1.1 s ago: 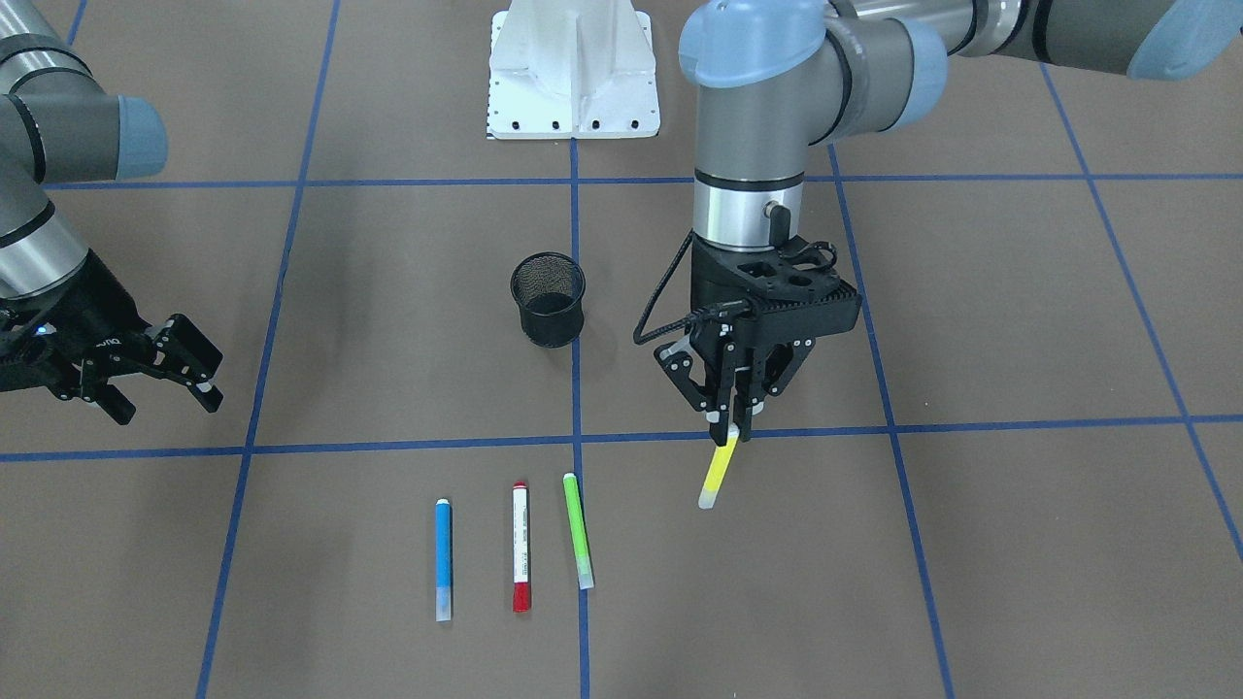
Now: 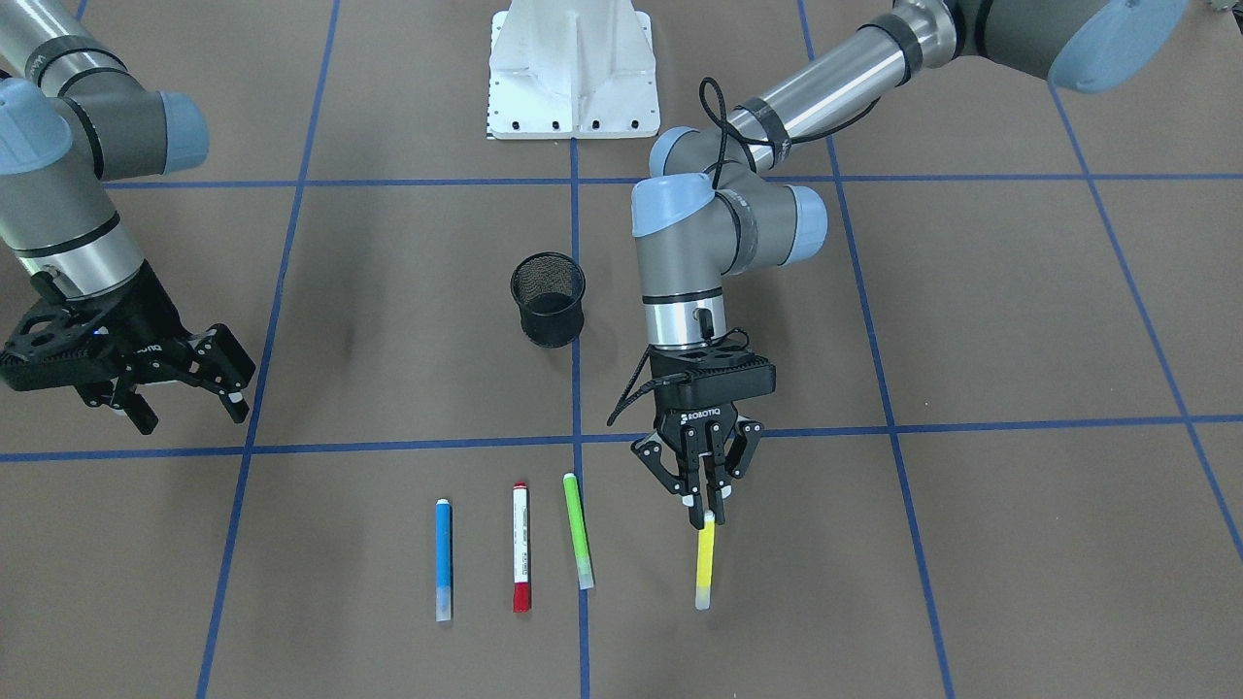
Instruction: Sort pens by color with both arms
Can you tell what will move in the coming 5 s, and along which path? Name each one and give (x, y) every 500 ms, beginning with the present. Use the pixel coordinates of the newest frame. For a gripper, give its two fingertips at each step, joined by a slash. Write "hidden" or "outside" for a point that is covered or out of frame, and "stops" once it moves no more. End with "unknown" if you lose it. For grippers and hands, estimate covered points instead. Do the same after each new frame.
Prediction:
yellow highlighter pen: (705, 553) (688, 562) (656, 553) (625, 551) (596, 553) stops
robot's left gripper: (713, 523)/(698, 527) (692, 533)/(678, 537) (687, 524)/(664, 530) (714, 463)/(630, 470) (862, 404)/(775, 400) (1079, 382)/(992, 366) (1207, 345)/(1127, 326) outside/(1188, 304) outside/(1230, 272) outside/(1227, 257) outside/(1227, 263)
robot's right gripper: (241, 420)/(156, 430) (244, 418)/(159, 428) (245, 419)/(161, 428) (247, 417)/(164, 425) (232, 417)/(151, 422) (109, 410)/(29, 412) outside outside outside outside outside

